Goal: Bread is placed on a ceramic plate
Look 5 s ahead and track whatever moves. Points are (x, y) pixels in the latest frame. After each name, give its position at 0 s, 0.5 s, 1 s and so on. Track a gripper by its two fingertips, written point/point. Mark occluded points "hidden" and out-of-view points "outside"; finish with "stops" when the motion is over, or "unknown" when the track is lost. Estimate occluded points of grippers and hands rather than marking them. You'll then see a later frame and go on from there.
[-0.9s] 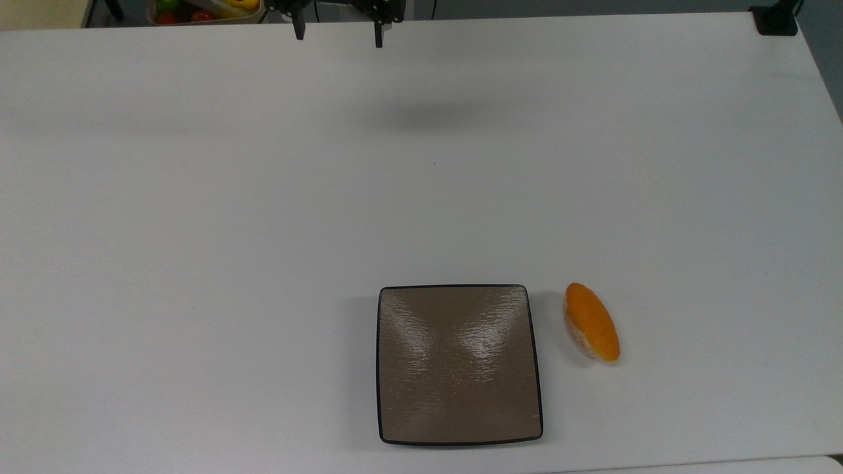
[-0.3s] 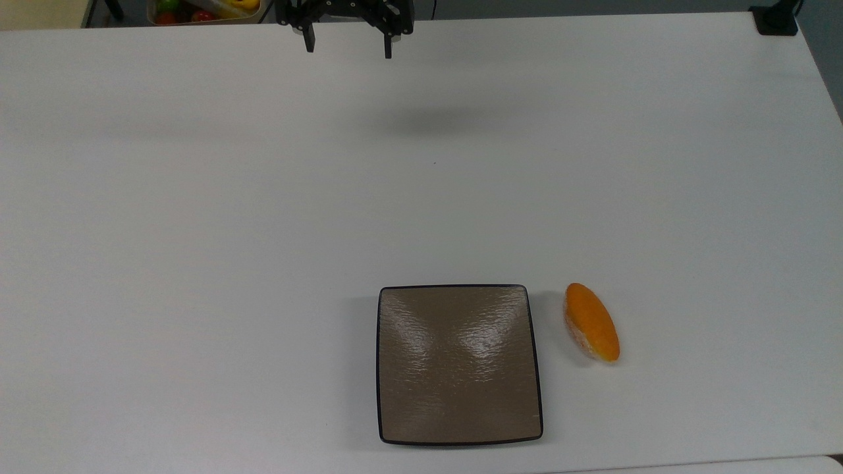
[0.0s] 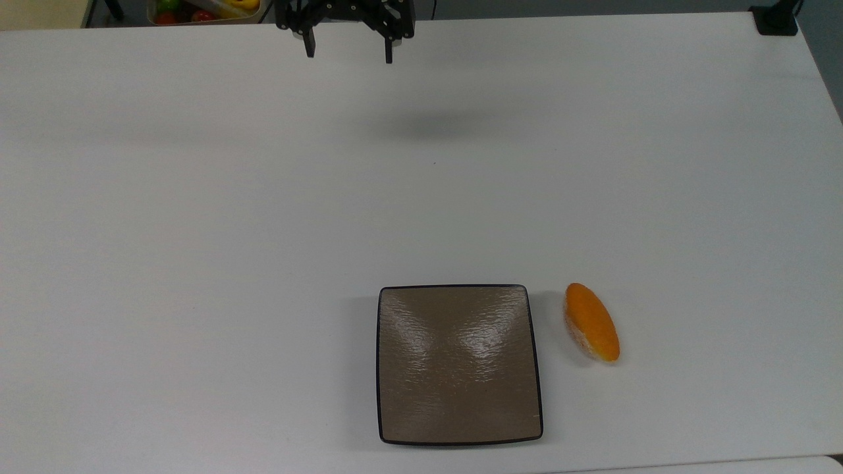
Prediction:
orange bread roll: (591, 323) (591, 323) (591, 323) (591, 323) (591, 323) (592, 323) (593, 323) (595, 326) (596, 328) (555, 337) (466, 350)
gripper: (317, 54)/(387, 59) (384, 105)/(456, 101) (473, 182)/(540, 171) (522, 254)/(583, 246) (554, 283)/(615, 275) (559, 304)/(618, 296) (560, 316)/(617, 308) (577, 321)/(603, 317) (583, 323)/(607, 320) (538, 332)/(569, 331) (456, 337)/(521, 341)

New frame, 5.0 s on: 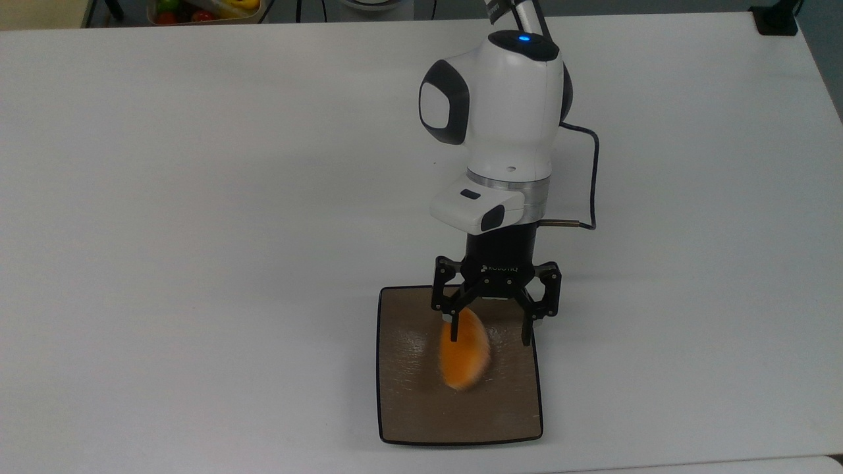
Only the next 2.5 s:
orange bread roll: (465, 349) (474, 370) stops
gripper: (458, 338)/(520, 342) (449, 335)/(519, 340) (409, 270)/(477, 282) (384, 165)/(452, 167) (354, 92)/(425, 95) (331, 57)/(401, 60)

